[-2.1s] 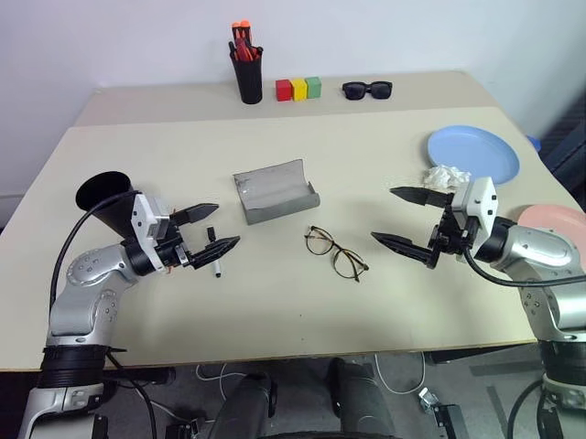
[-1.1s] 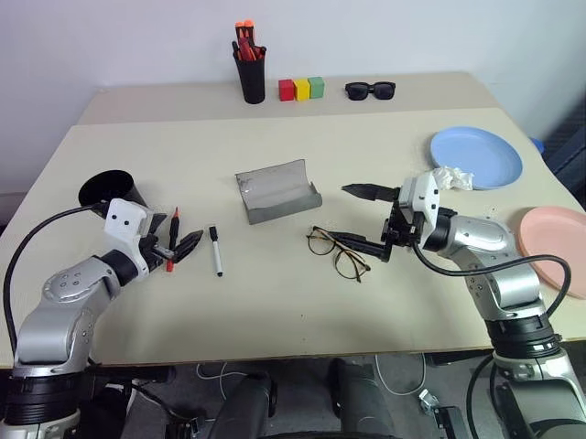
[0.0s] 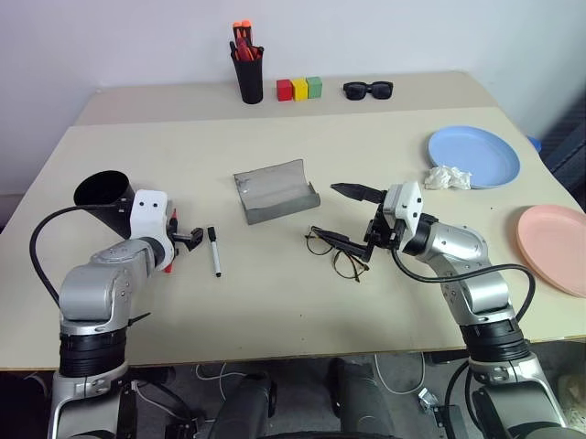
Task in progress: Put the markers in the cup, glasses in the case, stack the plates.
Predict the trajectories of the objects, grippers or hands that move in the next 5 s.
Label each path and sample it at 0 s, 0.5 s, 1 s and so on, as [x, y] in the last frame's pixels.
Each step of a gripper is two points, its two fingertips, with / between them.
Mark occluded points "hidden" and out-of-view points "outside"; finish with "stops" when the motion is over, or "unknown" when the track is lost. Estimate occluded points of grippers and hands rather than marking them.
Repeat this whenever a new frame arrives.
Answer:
red and black pen: [170, 241] [181, 234] [198, 187] [118, 88] [106, 122] [94, 155] [114, 185] [125, 202] stops
white marker with black cap: [214, 252] [214, 252] [214, 252] [214, 252] [214, 252] [214, 252] [214, 252] [214, 252] [214, 252] [193, 231] [138, 179]
left gripper: [157, 230]/[200, 230] [178, 228]/[189, 228] [194, 181]/[204, 181] [110, 79]/[125, 81] [97, 110]/[112, 112] [84, 142]/[99, 144] [120, 157]/[160, 158] [169, 185]/[217, 185] [193, 226]/[228, 224] [181, 213]/[202, 212] [126, 159]/[145, 158]
right gripper: [330, 186]/[310, 228] [333, 188]/[314, 230] [338, 184]/[319, 226] [352, 173]/[337, 212] [343, 174]/[329, 215] [335, 176]/[320, 218] [335, 174]/[320, 216] [335, 173]/[320, 215] [334, 175]/[319, 216] [335, 179]/[320, 219] [335, 182]/[321, 223]

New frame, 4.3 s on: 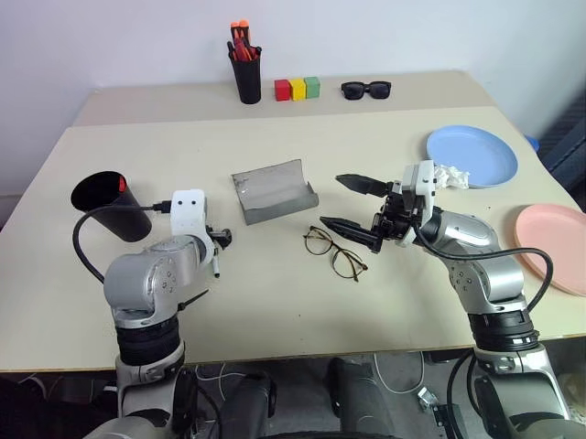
white marker with black cap: [214, 252] [160, 200] [106, 148] [67, 127] [107, 184] [122, 204] stops
grey glasses case: [276, 193] [276, 193] [276, 193] [276, 193] [276, 193] [276, 193] [277, 194] [278, 195] [268, 211] [254, 234] [253, 238]
left gripper: [203, 235]/[225, 233] [148, 180]/[168, 179] [93, 126]/[111, 125] [56, 101]/[70, 102] [63, 137]/[96, 139] [108, 157]/[152, 161] [192, 181]/[218, 185] [276, 205]/[285, 209] [281, 221]/[286, 233] [267, 236]/[270, 259] [239, 230]/[249, 260]
right gripper: [335, 177]/[320, 218] [335, 181]/[321, 221] [334, 185]/[322, 225] [332, 187]/[321, 229] [332, 187]/[320, 229] [335, 184]/[322, 225] [341, 179]/[327, 219] [348, 173]/[331, 213] [348, 179]/[332, 219] [347, 191]/[332, 232] [345, 217]/[335, 243]

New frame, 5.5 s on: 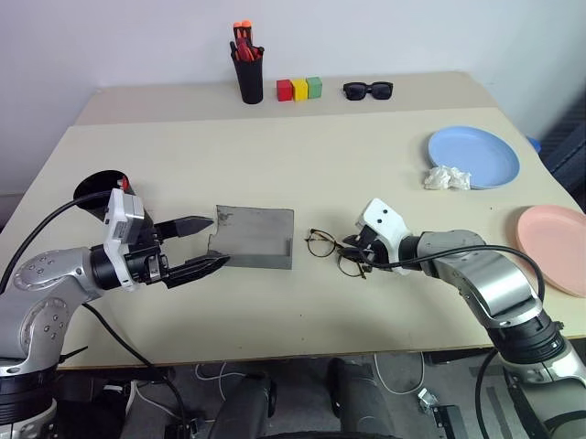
grey glasses case: [253, 238] [251, 238] [249, 238] [250, 239] [255, 241] [255, 241] [252, 243] [250, 245] [250, 253] stops
round-framed eyeglasses: [337, 253] [331, 247] [296, 216] [247, 221] [256, 246] [253, 249] [252, 250] [250, 252] hidden hidden hidden
left gripper: [214, 220]/[231, 256] [210, 220]/[227, 256] [195, 226]/[214, 258] [198, 228]/[218, 262] [203, 220]/[225, 254] [210, 212]/[231, 241] [225, 208]/[238, 223] [240, 203]/[244, 206] [237, 210]/[243, 214] [233, 191]/[248, 203] [243, 161]/[263, 188]
right gripper: [342, 241]/[338, 250] [336, 235]/[333, 240] [304, 206]/[301, 211] [253, 213]/[250, 217] [264, 234]/[258, 242] [275, 218]/[256, 243] [284, 196]/[265, 221] [293, 174]/[273, 199] [294, 174]/[274, 199] [366, 165]/[340, 184] [494, 185]/[467, 199]

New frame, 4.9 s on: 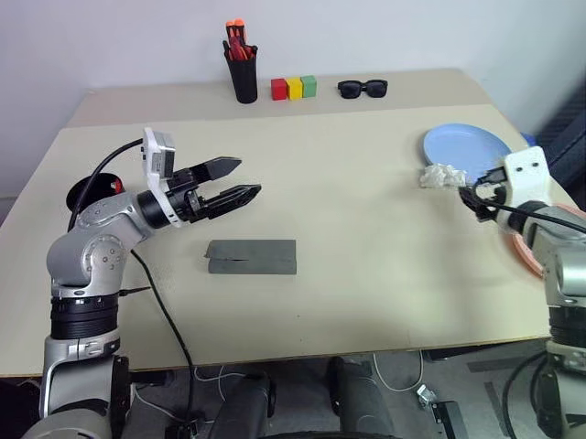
pink plate: [564, 248] [564, 248] [567, 181] [524, 140] [479, 143] [468, 152] [467, 152] [467, 152] [464, 150] [463, 148] [469, 149]
crumpled white tissue: [443, 177] [443, 177] [441, 176] [443, 176] [441, 178] [438, 178] [438, 178] [434, 172] [449, 149] [457, 144] [444, 144]
left gripper: [242, 160]/[262, 187] [250, 166]/[266, 196] [250, 161]/[268, 190] [249, 161]/[269, 189] [246, 165]/[268, 192] [247, 166]/[268, 193] [247, 166]/[269, 193] [245, 166]/[267, 194] [246, 166]/[268, 193] [237, 170]/[259, 198] [227, 180]/[248, 210]
right gripper: [485, 174]/[459, 188] [531, 229]/[502, 241] [534, 188]/[519, 200] [490, 154]/[481, 165] [454, 137]/[437, 150] [440, 150]/[412, 165] [430, 170]/[405, 183] [427, 168]/[419, 175] [443, 139]/[434, 150] [426, 135]/[412, 153] [376, 152]/[364, 177]

